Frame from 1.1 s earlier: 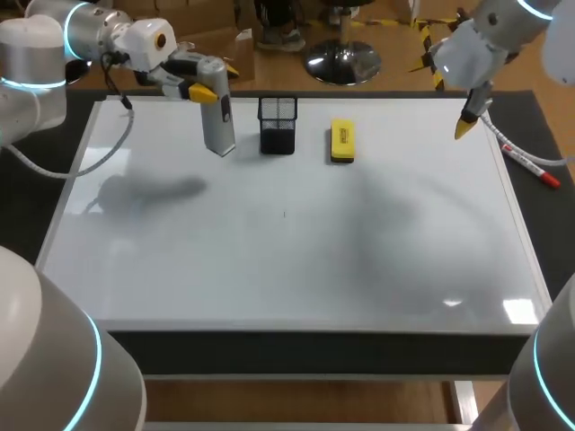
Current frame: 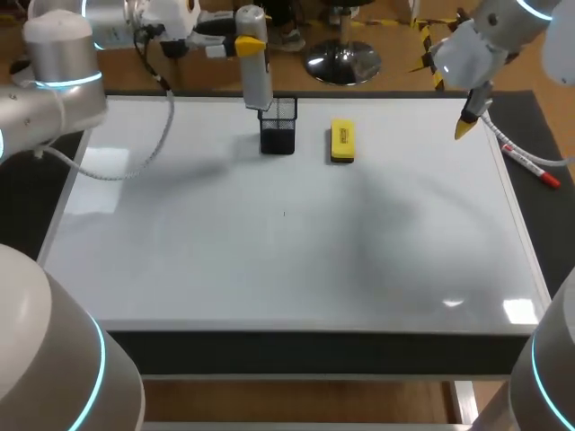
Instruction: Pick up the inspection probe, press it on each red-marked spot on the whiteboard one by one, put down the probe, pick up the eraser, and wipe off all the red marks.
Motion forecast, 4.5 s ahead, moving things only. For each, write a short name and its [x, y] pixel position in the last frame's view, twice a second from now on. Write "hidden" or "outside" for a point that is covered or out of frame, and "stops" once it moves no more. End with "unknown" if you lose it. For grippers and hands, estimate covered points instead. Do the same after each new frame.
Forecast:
gray inspection probe: [254, 58] [266, 61] [274, 64] [277, 68] [279, 72] [280, 78] [280, 85] [278, 95] [278, 102] [279, 107]
robot's left gripper: [262, 31] [274, 32] [281, 35] [284, 39] [285, 42] [286, 46] [288, 57] [285, 68] [285, 74] [285, 74]

